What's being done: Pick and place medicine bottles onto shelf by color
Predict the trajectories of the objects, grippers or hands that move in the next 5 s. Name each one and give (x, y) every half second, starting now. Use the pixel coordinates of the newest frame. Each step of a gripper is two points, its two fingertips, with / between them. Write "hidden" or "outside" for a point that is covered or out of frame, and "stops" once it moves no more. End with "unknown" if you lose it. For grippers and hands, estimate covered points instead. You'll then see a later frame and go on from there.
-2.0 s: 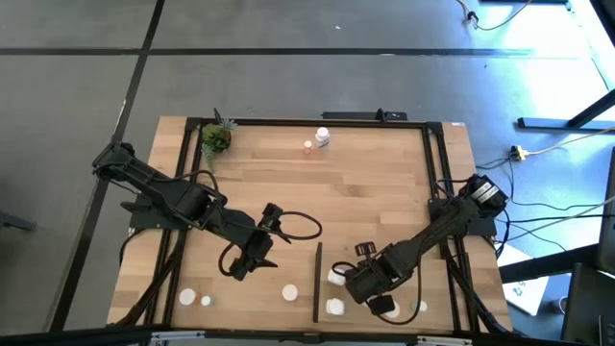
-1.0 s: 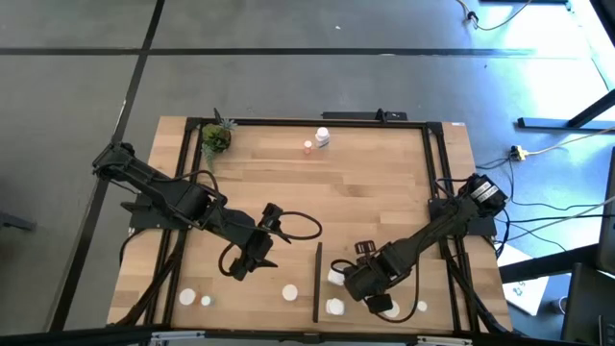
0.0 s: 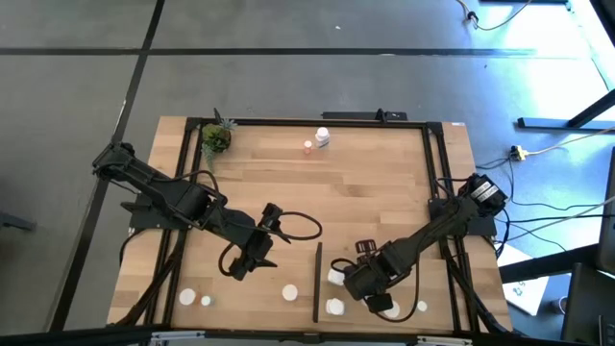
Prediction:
robot's right gripper: (366, 285)/(363, 274) (366, 286)/(363, 274) (366, 286)/(363, 274) (367, 288)/(364, 276) (366, 287)/(363, 275) (352, 280)/(348, 267) (346, 271)/(344, 257) (346, 271)/(344, 253) (340, 279)/(343, 262) stops

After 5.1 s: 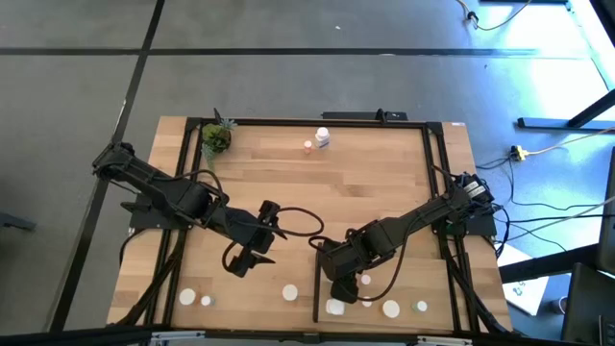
robot's right gripper: (339, 281)/(342, 265) (333, 280)/(338, 264) (336, 281)/(339, 264) (334, 280)/(338, 259) (335, 284)/(340, 263) (335, 285)/(339, 263) (334, 287)/(337, 266) (334, 291)/(336, 270) (335, 293)/(337, 272) (334, 287)/(337, 265) (336, 288)/(339, 266)

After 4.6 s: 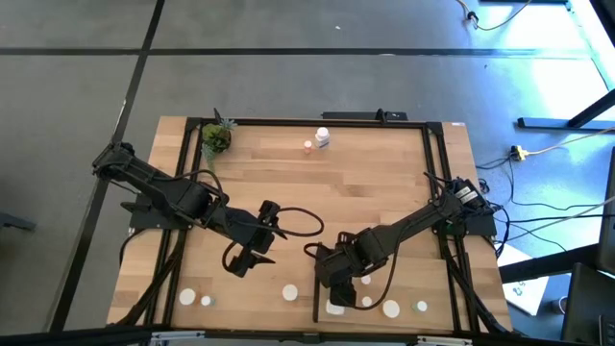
robot's right gripper: (335, 287)/(338, 265) (336, 288)/(339, 267) (335, 291)/(337, 270) (334, 293)/(337, 272) (333, 294)/(335, 272) (331, 284)/(334, 262) (347, 273)/(350, 250) (365, 275)/(370, 252) (365, 281)/(372, 260) (361, 284)/(368, 263) (359, 286)/(366, 265)

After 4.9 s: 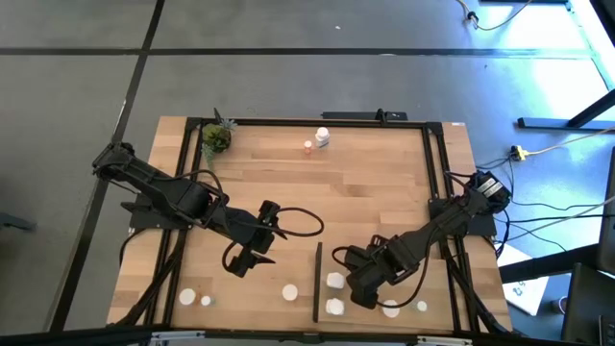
robot's right gripper: (359, 286)/(366, 266) (359, 285)/(366, 265) (360, 286)/(367, 267) (360, 286)/(367, 267) (359, 292)/(366, 273) (357, 295)/(365, 276) (358, 298)/(365, 279) (358, 299)/(365, 280) (357, 296)/(364, 277) (353, 277)/(360, 256) (351, 249)/(357, 227)

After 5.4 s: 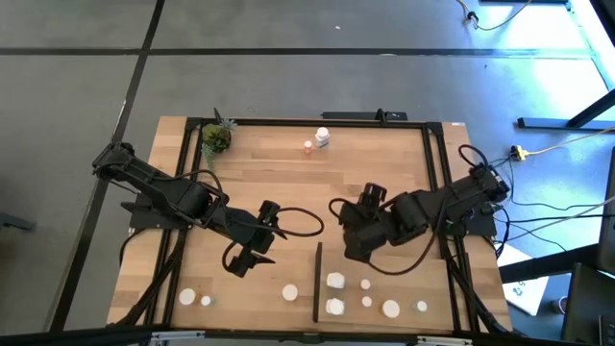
robot's left gripper: (286, 240)/(275, 261) (286, 240)/(275, 261) (286, 239)/(276, 260) (283, 233)/(275, 255) (256, 225)/(263, 243) (259, 244)/(264, 262) (269, 271)/(268, 294) (273, 290)/(274, 313) (273, 294)/(277, 314) (277, 283)/(281, 304) (289, 278)/(292, 298)
robot's right gripper: (347, 231)/(353, 209) (341, 219)/(347, 197) (336, 221)/(336, 198) (327, 216)/(322, 194) (328, 215)/(321, 193) (331, 214)/(325, 192) (342, 227)/(336, 202) (354, 243)/(345, 218) (357, 252)/(346, 227) stops

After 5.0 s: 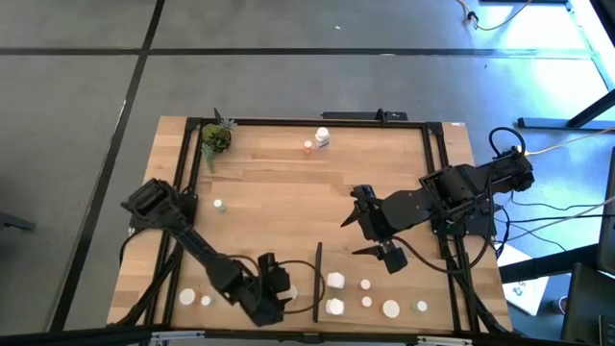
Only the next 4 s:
robot's left gripper: (289, 278)/(292, 298) (290, 285)/(292, 306) (290, 287)/(291, 308) (291, 284)/(292, 304) (291, 284)/(292, 304) (291, 284)/(292, 304) (291, 286)/(292, 301) (285, 280)/(286, 293) (279, 263)/(280, 276)

